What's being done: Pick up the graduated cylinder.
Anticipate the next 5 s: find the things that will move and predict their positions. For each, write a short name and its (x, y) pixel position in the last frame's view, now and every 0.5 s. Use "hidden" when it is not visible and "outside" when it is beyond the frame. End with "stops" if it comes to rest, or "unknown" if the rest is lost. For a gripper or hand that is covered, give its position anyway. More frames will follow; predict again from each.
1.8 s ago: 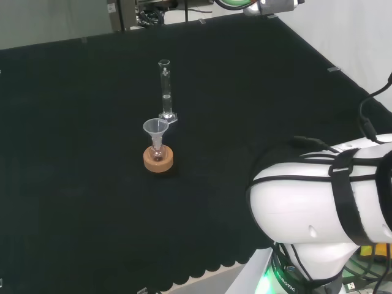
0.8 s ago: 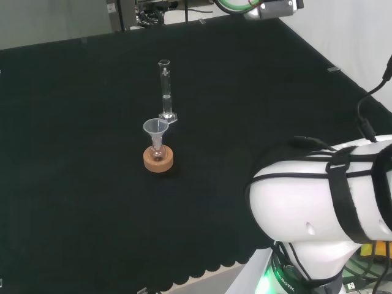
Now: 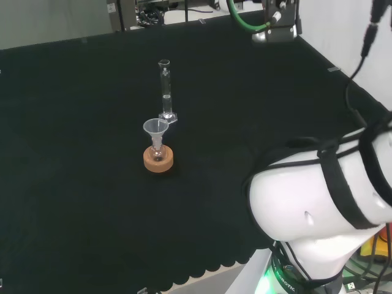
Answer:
robot's hand: outside (206, 24) (195, 47) (187, 39) (189, 63) (191, 78) (186, 87) (180, 84) (175, 86) (171, 87) (166, 88)

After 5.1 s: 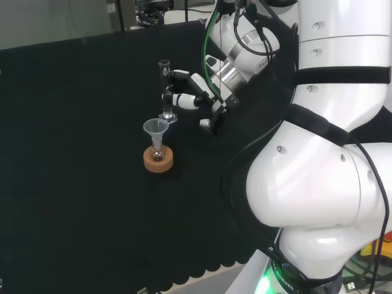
glass graduated cylinder: (167, 92) (167, 92) (167, 92) (167, 92) (167, 92) (167, 92) (167, 92) (167, 92) (166, 93) (165, 93) (171, 81)
robot's hand: (165, 89) (163, 90) (164, 91) (162, 92) (162, 92) (160, 92) (160, 93) (158, 89) (158, 92) (156, 95) (163, 83)

